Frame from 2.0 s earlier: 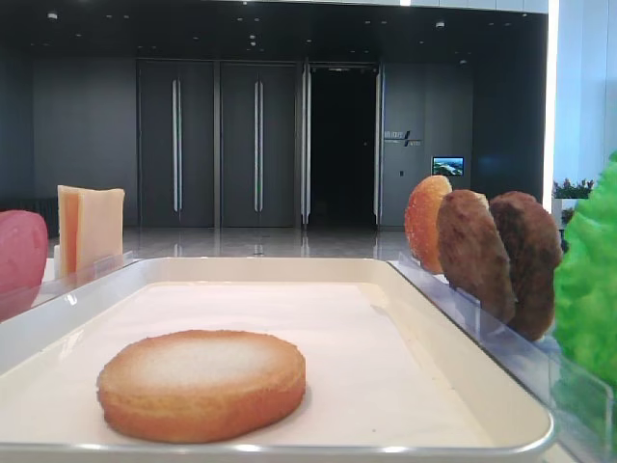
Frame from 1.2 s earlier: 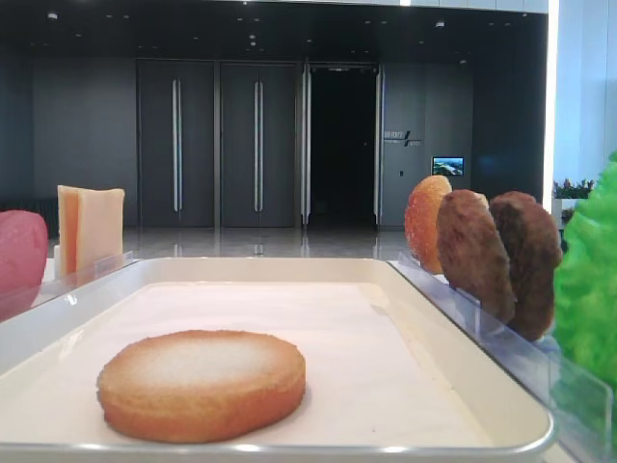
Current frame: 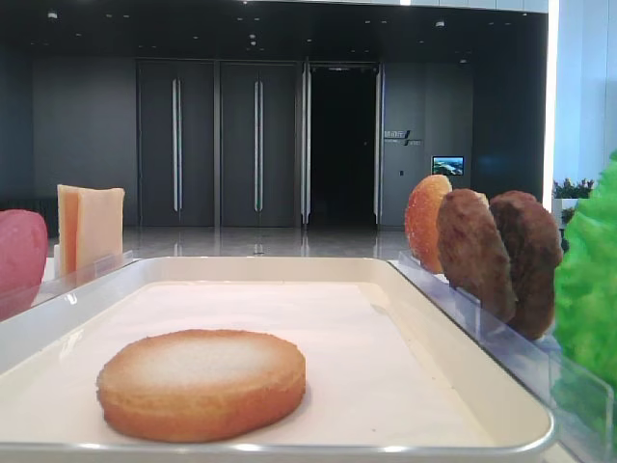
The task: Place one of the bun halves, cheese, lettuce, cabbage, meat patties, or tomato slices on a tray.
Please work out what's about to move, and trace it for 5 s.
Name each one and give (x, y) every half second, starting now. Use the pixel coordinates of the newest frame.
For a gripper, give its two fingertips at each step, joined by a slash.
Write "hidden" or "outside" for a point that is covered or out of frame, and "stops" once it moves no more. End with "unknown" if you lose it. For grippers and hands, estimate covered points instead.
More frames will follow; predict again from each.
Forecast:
green lettuce leaf: (607, 282) (607, 282) (607, 282) (607, 282) (607, 282) (607, 282) (607, 282) (608, 281) (609, 280) (595, 206) (457, 98)

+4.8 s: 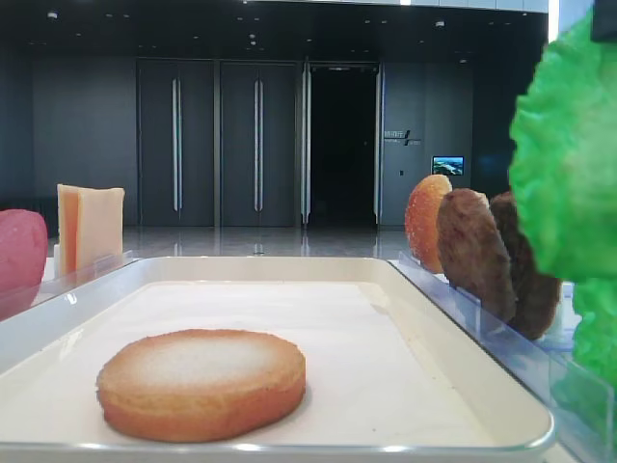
green lettuce leaf: (584, 150) (323, 48) (125, 87) (102, 196) (103, 217) (115, 254) (153, 272) (173, 285) (193, 297) (199, 300) (220, 347)
robot's right gripper: (612, 40)/outside outside outside/(200, 11) (143, 110)/(154, 120) (147, 139)/(157, 148) (147, 166)/(158, 175) (181, 195)/(192, 202) (217, 217)/(227, 222) (236, 236)/(247, 240) (227, 232)/(270, 252) (251, 239)/(328, 266)

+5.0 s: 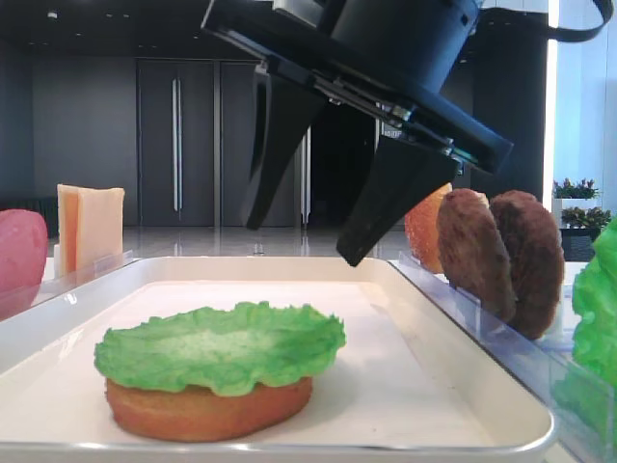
robot's right gripper: (251, 239)/(328, 266) (319, 214)/(399, 231) (364, 132)/(445, 143) (326, 21)/(400, 42) (426, 50)/(489, 61) (590, 84)/outside outside outside outside stops

